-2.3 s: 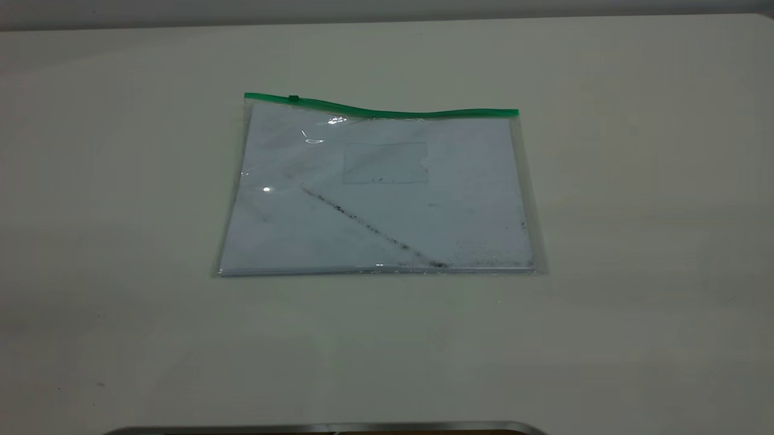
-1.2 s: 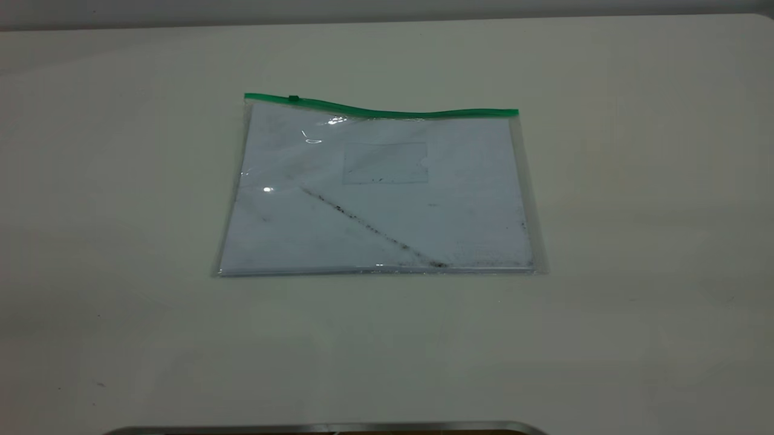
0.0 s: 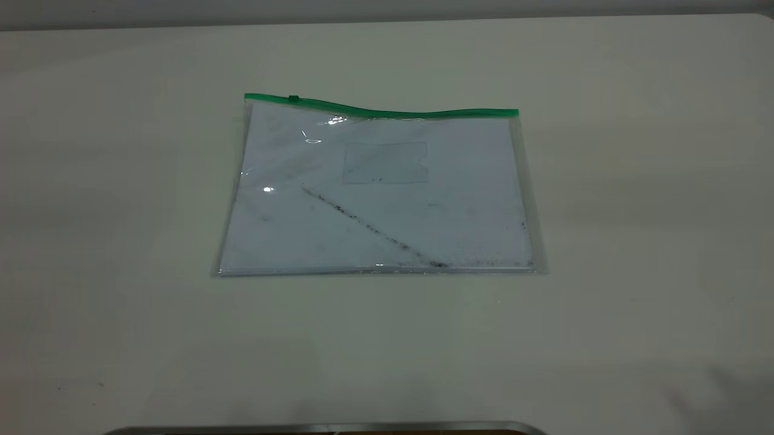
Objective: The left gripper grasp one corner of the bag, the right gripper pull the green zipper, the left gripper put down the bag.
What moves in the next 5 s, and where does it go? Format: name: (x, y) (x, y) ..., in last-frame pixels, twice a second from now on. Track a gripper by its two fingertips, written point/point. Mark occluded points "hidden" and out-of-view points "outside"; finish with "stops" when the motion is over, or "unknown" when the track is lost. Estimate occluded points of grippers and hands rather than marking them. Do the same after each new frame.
clear plastic bag with green zipper: (381, 191) (381, 191) (381, 191) (381, 191) (381, 191) (381, 190) (385, 190) (390, 190) (395, 182) (378, 225) (368, 242)
robot's left gripper: outside outside outside/(50, 66) (176, 85)/(208, 77) (234, 126)/(263, 120) (262, 132)/(286, 129) (278, 124)/(295, 123) (297, 122)/(300, 122) (313, 99)/(314, 101) (325, 107)/(324, 111) (335, 121)/(334, 124)
robot's right gripper: outside (614, 27)/(655, 9) (415, 68)/(453, 56) (401, 53)/(438, 43) (401, 53)/(438, 43) (400, 53)/(438, 43) (400, 53)/(438, 43) (400, 53)/(438, 43) (403, 29)/(437, 11) (359, 60)/(384, 38) (348, 96)/(370, 75)

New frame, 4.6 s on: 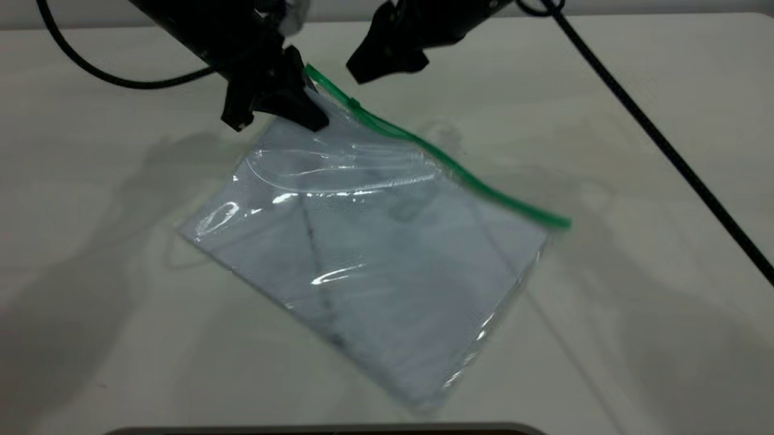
clear plastic bag with green zipper: (374, 236) (367, 244) (366, 244) (365, 242) (365, 241) (364, 235) (357, 212) (351, 187) (348, 164) (348, 154) (358, 164)
robot's left gripper: (326, 118)/(325, 122) (335, 120)/(334, 124) (335, 119)/(334, 123) (334, 118)/(333, 121) (334, 118)/(333, 121) (336, 113)/(335, 117) (331, 95)/(330, 98) (312, 66)/(312, 69) (292, 48)/(292, 51) (281, 43)/(281, 46) (280, 43)/(280, 46)
robot's right gripper: (354, 69)/(377, 47) (347, 100)/(368, 80) (345, 122)/(366, 104) (344, 119)/(360, 105) (342, 111)/(356, 101) (349, 106)/(350, 105) (356, 100)/(358, 99) (387, 91)/(388, 89) (455, 106)/(456, 104) (518, 130)/(519, 129) (521, 119)/(529, 111)

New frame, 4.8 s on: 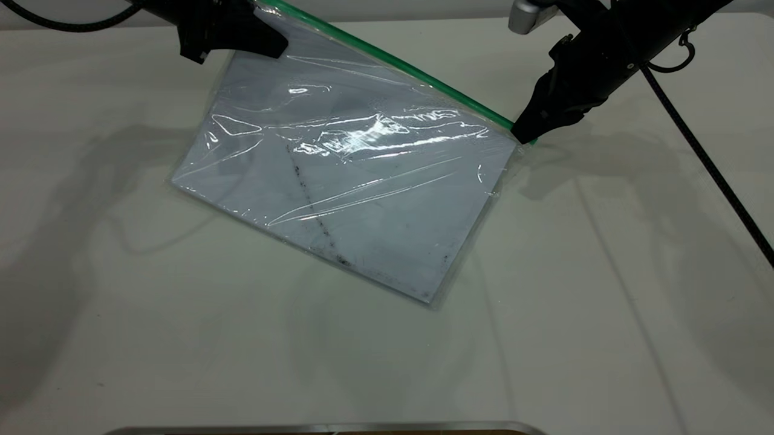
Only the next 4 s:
clear plastic bag with green zipper: (350, 153) (370, 180) (386, 200) stops
robot's left gripper: (282, 43)/(283, 46) (301, 59)/(301, 63) outside/(307, 8) outside outside outside outside outside outside
robot's right gripper: (522, 133)/(524, 131) outside outside outside outside outside outside outside outside

